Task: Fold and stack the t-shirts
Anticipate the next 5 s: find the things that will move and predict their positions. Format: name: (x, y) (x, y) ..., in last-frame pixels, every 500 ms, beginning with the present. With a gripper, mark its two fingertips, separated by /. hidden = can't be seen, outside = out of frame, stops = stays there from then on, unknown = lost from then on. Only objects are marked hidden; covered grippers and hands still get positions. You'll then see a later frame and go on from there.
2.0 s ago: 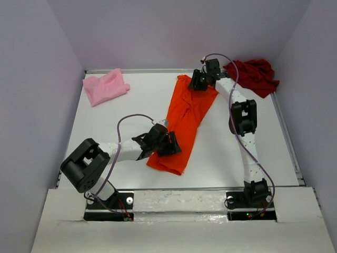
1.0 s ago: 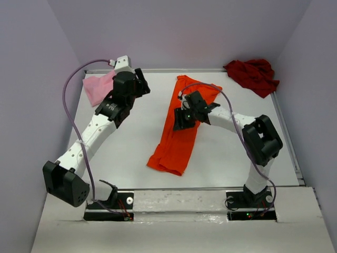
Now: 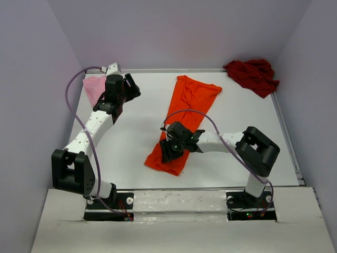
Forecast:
orange t-shirt: (183, 123) (184, 127) (190, 132) (190, 132) (190, 132) (189, 132) (188, 129) (186, 123) (186, 119) stops
robot's left gripper: (127, 92)/(138, 88) (127, 92)/(138, 88) (126, 92)/(137, 87) (129, 93)/(140, 89) (130, 93)/(141, 89) (131, 93)/(142, 89) (131, 93)/(142, 89) (132, 93)/(142, 89) (134, 93)/(144, 89) (146, 99)/(156, 96) (163, 135)/(173, 133)
robot's right gripper: (162, 163)/(168, 160) (168, 171)/(174, 168) (186, 175)/(192, 172) (168, 112)/(176, 110) (178, 91)/(185, 91) (187, 91)/(194, 91) (185, 99)/(191, 100) (179, 89)/(185, 89) (178, 86)/(183, 87) (187, 76)/(192, 76) (200, 138)/(207, 139)

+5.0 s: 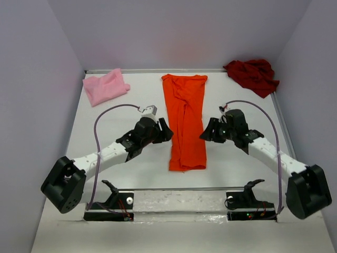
orange t-shirt: (186, 119) (186, 119) (186, 119) (186, 119) (186, 119) (185, 118) (185, 115) (184, 108) (184, 105) stops
robot's left gripper: (162, 133)/(172, 132) (162, 153)/(172, 151) (168, 163)/(177, 162) (171, 165)/(180, 164) (172, 165)/(180, 164) (175, 166)/(175, 166) (174, 158)/(174, 158) (166, 138)/(166, 138) (164, 125)/(164, 125) (167, 110)/(167, 110) (164, 102)/(167, 101)
robot's right gripper: (199, 137)/(206, 138) (207, 156)/(215, 159) (204, 162)/(212, 164) (200, 158)/(207, 160) (195, 164)/(201, 166) (197, 166)/(197, 166) (198, 156)/(198, 156) (198, 134)/(198, 134) (196, 128)/(196, 128) (195, 116)/(195, 116) (196, 105)/(196, 105)

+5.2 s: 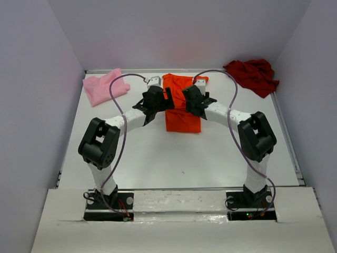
robot's left gripper: (158, 104)/(173, 102) (154, 103)/(169, 100) (144, 92)/(162, 90) (135, 95)/(153, 93) (135, 94)/(153, 92) (136, 94)/(154, 93) (144, 100)/(160, 98) (155, 133)/(167, 128) (158, 131)/(171, 127) (162, 128)/(173, 125) (164, 127)/(175, 124)
robot's right gripper: (193, 106)/(203, 107) (187, 106)/(199, 105) (179, 113)/(189, 112) (176, 110)/(187, 109) (179, 101)/(189, 100) (187, 90)/(197, 89) (195, 100)/(206, 100) (200, 134)/(210, 135) (195, 131)/(205, 133) (193, 128)/(203, 129) (194, 125)/(203, 126)

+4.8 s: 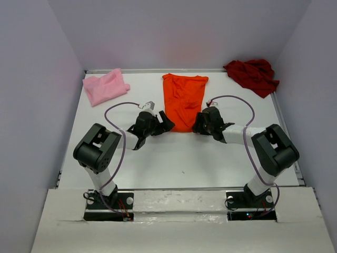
orange t-shirt: (184, 102) (184, 102) (184, 102) (184, 102) (184, 105) (187, 120) (188, 121) (187, 113) (186, 109) (185, 103) (185, 102)
robot's left gripper: (163, 128)/(174, 124) (165, 126)/(176, 123) (166, 126)/(176, 124) (172, 127)/(172, 127) (172, 128)/(172, 128) (174, 146)/(174, 146) (174, 141)/(174, 141) (171, 121)/(171, 121) (170, 105)/(170, 105) (166, 96)/(174, 94) (159, 99)/(171, 96)
robot's right gripper: (193, 127)/(202, 129) (194, 122)/(203, 123) (194, 128)/(203, 129) (193, 126)/(201, 127) (197, 128)/(197, 128) (206, 143)/(206, 143) (209, 142)/(209, 142) (208, 122)/(208, 122) (203, 104)/(203, 104) (199, 91)/(205, 92) (197, 91)/(208, 92)

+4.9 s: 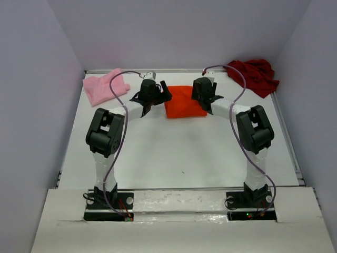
robot's left gripper: (159, 99)/(172, 95) (161, 103)/(173, 100) (159, 110)/(171, 108) (155, 123)/(167, 121) (154, 122)/(166, 120) (156, 125)/(168, 122) (159, 124)/(171, 122) (154, 121)/(165, 118) (150, 122)/(160, 117) (152, 129)/(162, 124) (162, 123)/(169, 117)
robot's right gripper: (197, 93)/(208, 94) (195, 97)/(206, 98) (184, 87)/(194, 87) (180, 95)/(189, 95) (181, 90)/(191, 88) (179, 118)/(190, 112) (184, 119)/(194, 109) (182, 119)/(191, 110) (185, 115)/(185, 115) (185, 114)/(185, 114) (187, 112)/(187, 112)

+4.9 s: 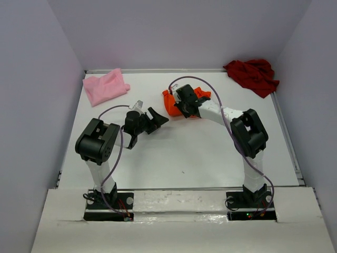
orange t-shirt: (186, 102) (186, 103) (186, 103) (187, 103) (187, 103) (182, 98) (172, 91) (153, 85) (139, 80) (130, 76) (127, 74)
robot's left gripper: (160, 125)/(168, 119) (165, 116)/(171, 111) (166, 109)/(172, 103) (168, 105)/(174, 98) (172, 102)/(174, 100) (173, 102)/(173, 102) (157, 80)/(157, 80) (139, 80)/(139, 80) (127, 70)/(127, 70) (117, 68)/(117, 68) (117, 65)/(117, 65)
robot's right gripper: (187, 112)/(187, 112) (187, 113)/(187, 113) (187, 113)/(187, 113) (186, 113)/(186, 113) (186, 113)/(186, 113) (182, 118)/(191, 112) (172, 145)/(181, 139) (170, 160)/(177, 154) (167, 161)/(174, 155) (164, 161)/(171, 155) (163, 161)/(169, 155)

